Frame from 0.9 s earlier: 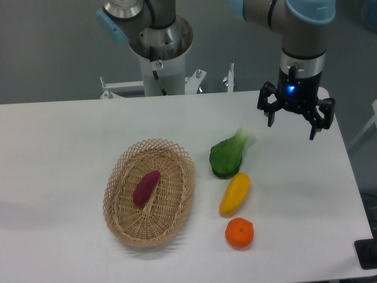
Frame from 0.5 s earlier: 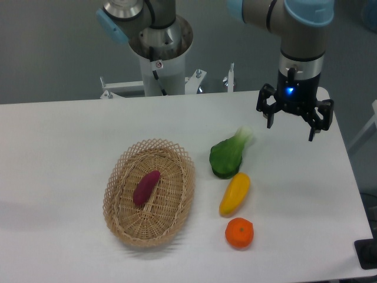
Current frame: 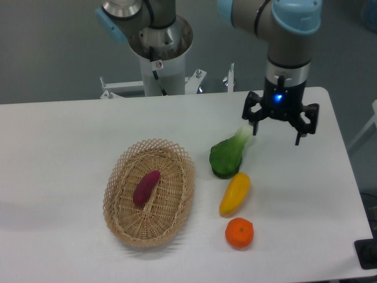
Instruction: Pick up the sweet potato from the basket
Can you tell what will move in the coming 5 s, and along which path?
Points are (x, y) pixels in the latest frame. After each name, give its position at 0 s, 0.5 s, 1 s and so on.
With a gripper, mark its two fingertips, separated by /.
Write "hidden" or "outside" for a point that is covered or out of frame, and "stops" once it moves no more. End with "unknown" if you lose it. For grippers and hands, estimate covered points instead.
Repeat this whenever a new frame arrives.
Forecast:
purple sweet potato: (146, 187) (146, 187) (146, 187) (146, 187) (146, 187) (146, 187) (146, 187) (146, 187) (148, 188) (168, 189) (187, 191)
gripper: (296, 142)/(257, 133) (250, 157)/(213, 150) (196, 176)/(163, 165) (163, 185)/(135, 171) (164, 189)/(136, 175) (161, 189)/(134, 177) (161, 189)/(134, 177) (157, 190)/(135, 180) (153, 189)/(140, 183) (160, 190)/(148, 185) (186, 187)/(176, 183)

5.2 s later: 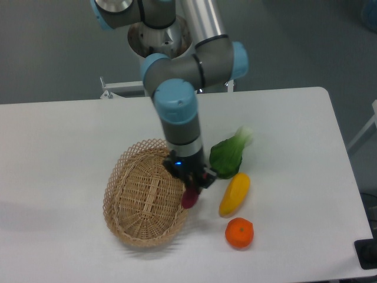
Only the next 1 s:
purple sweet potato: (194, 191) (245, 171) (296, 150)
gripper: (200, 191)/(189, 187) (261, 179)/(249, 174) (307, 150)/(295, 144)

